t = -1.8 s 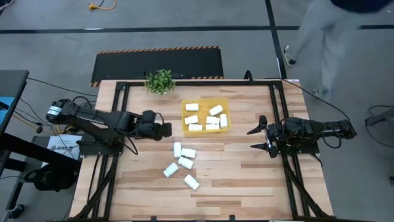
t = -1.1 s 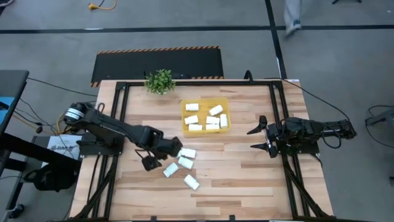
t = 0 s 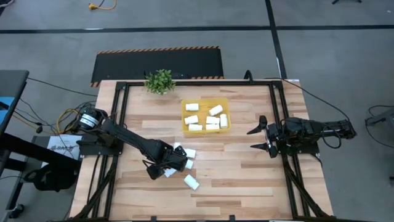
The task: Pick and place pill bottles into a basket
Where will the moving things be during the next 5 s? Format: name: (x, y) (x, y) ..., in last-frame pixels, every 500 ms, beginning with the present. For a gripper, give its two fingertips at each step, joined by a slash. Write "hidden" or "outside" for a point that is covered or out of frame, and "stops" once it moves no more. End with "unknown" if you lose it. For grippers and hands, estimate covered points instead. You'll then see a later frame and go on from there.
white pill bottle: (171, 170) (171, 170) (171, 170) (171, 170) (171, 170) (171, 170) (172, 169) (175, 165) (180, 154) hidden (191, 116)
robot's left gripper: (166, 172)/(179, 162) (164, 175)/(178, 164) (165, 175)/(178, 165) (166, 177)/(179, 166) (165, 176)/(178, 166) (166, 174)/(178, 166) (167, 174)/(178, 166) (169, 170)/(181, 163) (167, 153)/(181, 150) (172, 138)/(185, 139) (181, 120)/(193, 118)

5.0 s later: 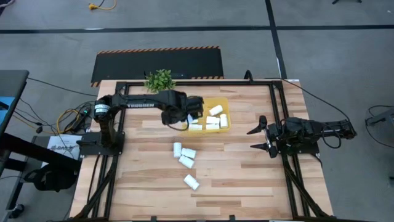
white pill bottle: (191, 116) (191, 106) (195, 107) (194, 111) stops
robot's left gripper: (181, 120)/(193, 118) (184, 109)/(196, 104) (189, 109)/(202, 107) (187, 110)/(200, 109) (187, 112)/(199, 110) (187, 111)/(200, 110) (186, 112)/(200, 110) (185, 115)/(199, 115) (189, 123)/(199, 126) (161, 136)/(170, 150) (161, 145)/(164, 162)

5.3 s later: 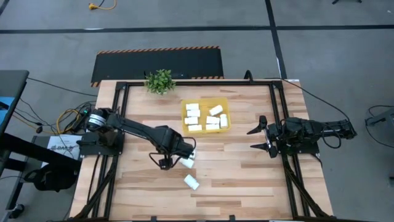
robot's left gripper: (163, 142)/(165, 158) (154, 135)/(157, 152) (162, 140)/(165, 156) (171, 141)/(173, 157) (173, 141)/(174, 158) (174, 142)/(175, 158) stops

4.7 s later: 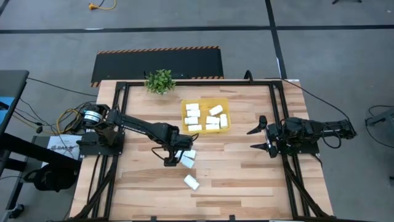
robot's left gripper: (176, 143)/(175, 159) (177, 143)/(176, 158) (177, 144)/(177, 159) (177, 143)/(177, 159) (174, 139)/(175, 154) (172, 127)/(174, 142) (171, 126)/(173, 141) (171, 126)/(173, 138) (171, 130)/(172, 136) (165, 130)/(167, 136) (176, 117)/(179, 123)

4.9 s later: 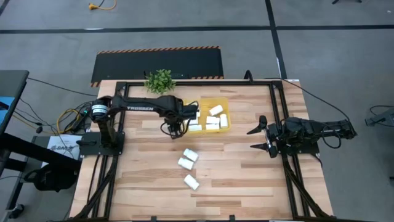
robot's left gripper: (172, 121)/(174, 127) (189, 107)/(195, 111) (197, 107)/(202, 110) (203, 112)/(209, 113) (201, 112)/(208, 113) (199, 112)/(210, 113) (188, 127)/(199, 132) (177, 141)/(190, 145) (175, 155)/(189, 154) (181, 158)/(194, 153) (182, 150)/(193, 142)

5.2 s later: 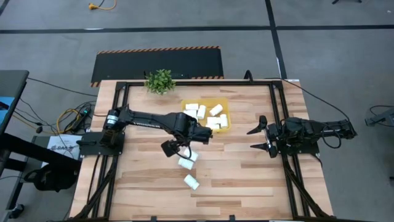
robot's left gripper: (180, 148)/(191, 141) (178, 145)/(190, 138) (187, 150)/(196, 140) (187, 150)/(196, 140) (186, 156)/(195, 147) (184, 157)/(193, 147) (170, 148)/(179, 138) (145, 140)/(153, 130) (190, 146)/(197, 134) (185, 156)/(193, 146) (186, 160)/(195, 150)

